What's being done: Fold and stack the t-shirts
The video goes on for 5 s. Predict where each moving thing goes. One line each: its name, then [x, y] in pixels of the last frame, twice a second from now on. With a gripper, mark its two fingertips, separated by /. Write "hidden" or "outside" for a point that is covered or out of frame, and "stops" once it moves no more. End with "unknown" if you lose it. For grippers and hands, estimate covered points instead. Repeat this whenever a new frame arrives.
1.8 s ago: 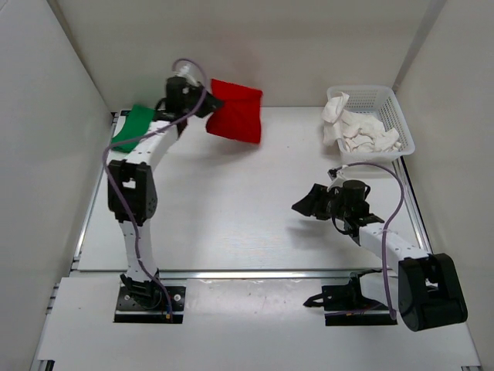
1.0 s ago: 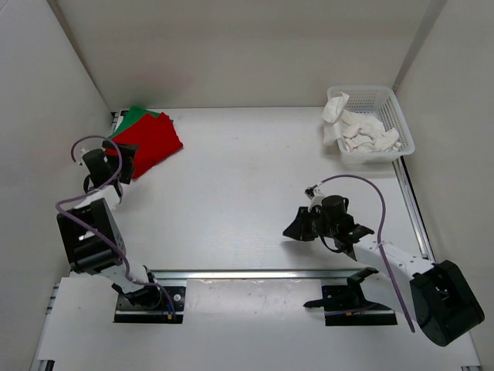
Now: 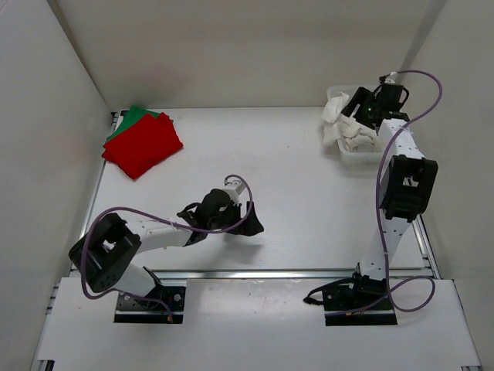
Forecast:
white t-shirt: [358, 129] [357, 128] [361, 113] [317, 153] [266, 205] [266, 192] [262, 176] [281, 213] [281, 208] [272, 205] [264, 205]
robot's left gripper: [245, 225]/[263, 228] [244, 239]/[257, 242] [241, 229]/[251, 230] [207, 209]/[217, 206] [199, 212]/[211, 209] [207, 208]/[218, 205] [196, 199]/[206, 195] [206, 210]/[217, 207] [236, 220]/[249, 222] [250, 222]/[257, 223] [303, 218]/[309, 222]
robot's right gripper: [343, 111]/[359, 119] [342, 104]/[344, 105] [359, 52]/[361, 52] outside [288, 98]/[289, 98] [270, 91]/[272, 91] [302, 75]/[303, 72] [293, 115]/[294, 114] [247, 119]/[249, 119] [226, 121]/[235, 120] [323, 159]/[330, 161]

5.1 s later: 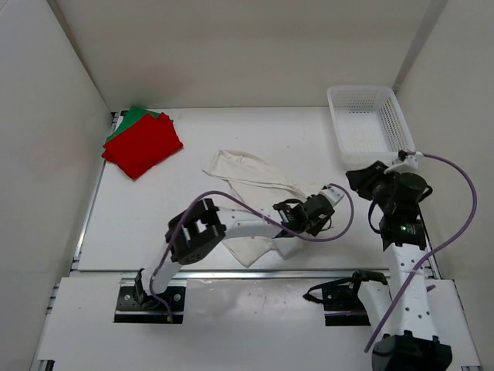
white t-shirt: [262, 205] [262, 205] [263, 205] [262, 204] [257, 202] [247, 191] [253, 173] [265, 188] [252, 184] [247, 183] [247, 183]
robot's left gripper: [313, 218]/[320, 224] [319, 213]/[326, 219] [317, 214]/[317, 214] [262, 165]/[262, 165] [187, 169]/[187, 169] [170, 179]/[170, 179] [160, 154]/[160, 154] [153, 164]/[153, 164] [157, 157]/[157, 157] [181, 165]/[181, 165] [186, 173]/[186, 173]
robot's right gripper: [345, 172]/[351, 175] [350, 181]/[357, 185] [361, 163]/[370, 167] [328, 198]/[336, 201] [320, 218]/[333, 224] [312, 154]/[314, 155] [297, 83]/[299, 82] [326, 46]/[328, 46] [305, 94]/[315, 98] [265, 192]/[275, 189] [275, 233]/[290, 227]

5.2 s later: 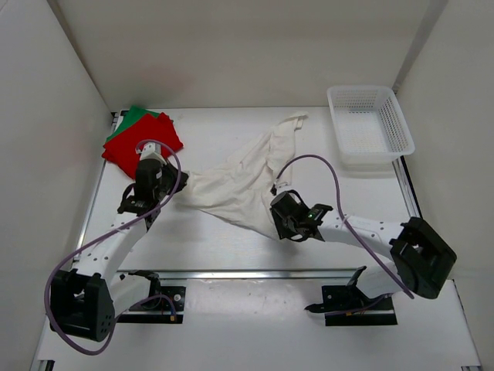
white t-shirt: [247, 183] [257, 193] [261, 198] [261, 195] [257, 193] [255, 194] [255, 194] [256, 194] [257, 192] stops
robot's left gripper: [186, 175]/[186, 175] [173, 161]/[173, 161] [175, 157]/[175, 157] [169, 167]/[169, 167] [147, 198]/[161, 186] [147, 236]/[161, 218] [153, 236]/[158, 227] [156, 229]/[158, 226] [152, 211]/[152, 211] [163, 194]/[163, 194] [169, 198]/[169, 198]
robot's right gripper: [280, 230]/[287, 228] [314, 188]/[316, 188] [310, 228]/[312, 229] [316, 177]/[319, 179] [307, 197]/[313, 200] [299, 222]/[303, 223] [294, 237]/[298, 237] [294, 236]/[298, 236] [304, 232]/[311, 233] [320, 229]/[330, 233] [319, 226]/[323, 227]

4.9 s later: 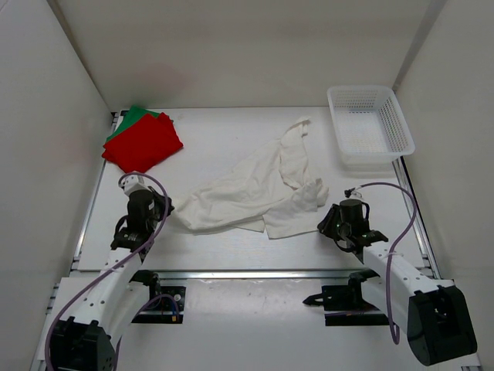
white t-shirt: [260, 192] [261, 183] [263, 161] [262, 172] [251, 168] [248, 117] [254, 93] [251, 136] [249, 178] [248, 171] [246, 164]
robot's left gripper: [169, 198]/[169, 198] [173, 179]/[173, 179] [131, 87]/[131, 87] [143, 100]/[143, 100] [171, 134]/[171, 134] [151, 46]/[151, 46] [141, 104]/[141, 104] [154, 200]/[154, 200] [156, 205]/[156, 205] [155, 192]/[155, 192] [157, 178]/[157, 178]
robot's right gripper: [319, 226]/[324, 228] [326, 196]/[328, 196] [408, 81]/[412, 82] [326, 70]/[330, 69] [325, 97]/[328, 97] outside [340, 92]/[342, 92] [326, 202]/[328, 201] [320, 234]/[322, 234] [331, 191]/[333, 192] [322, 158]/[324, 158]

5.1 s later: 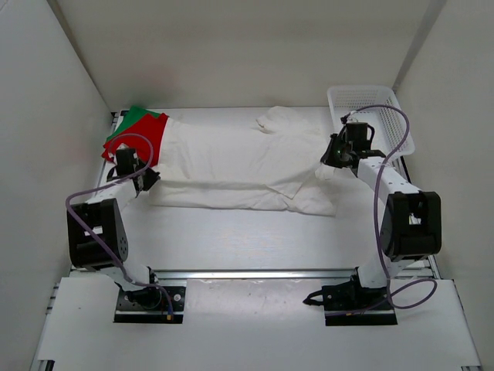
white t-shirt: [245, 163] [245, 163] [245, 163] [245, 163] [247, 163] [254, 169] [257, 172] [256, 173] [254, 174] [252, 180] [251, 182]
robot's left gripper: [158, 177]/[158, 177] [145, 185]/[151, 178] [149, 212]/[154, 204] [157, 203]/[157, 203] [158, 201]/[158, 201] [152, 211]/[152, 211] [155, 219]/[158, 213] [159, 205]/[160, 202] [152, 210]/[152, 210] [147, 230]/[152, 223] [153, 218]/[163, 207]
robot's right gripper: [322, 159]/[324, 160] [319, 151]/[328, 153] [323, 203]/[331, 207] [332, 211]/[339, 216] [336, 209]/[337, 210] [344, 219]/[346, 221] [345, 223]/[347, 224] [340, 223]/[341, 225] [341, 226]/[342, 227] [344, 230]/[348, 234] [336, 204]/[338, 205]

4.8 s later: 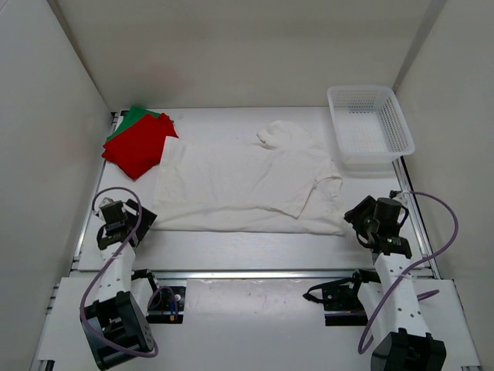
white t-shirt: [251, 182] [251, 182] [251, 182] [251, 183] [251, 184] [249, 189] [248, 195] [249, 201] stops
robot's left gripper: [141, 234]/[154, 216] [201, 208]/[212, 204] [223, 210]/[233, 208] [220, 214]/[230, 212] [218, 210]/[228, 208] [232, 216]/[242, 215] [230, 238]/[239, 237] [205, 198]/[215, 194] [179, 177]/[189, 170] [167, 165]/[177, 159] [159, 168]/[168, 161]
robot's right gripper: [347, 214]/[358, 224] [301, 208]/[309, 211] [295, 208]/[302, 210] [288, 200]/[293, 202] [284, 173]/[289, 175] [284, 211]/[286, 211] [291, 234]/[293, 234] [295, 207]/[297, 207] [285, 135]/[290, 136] [281, 126]/[292, 127] [278, 138]/[280, 138]

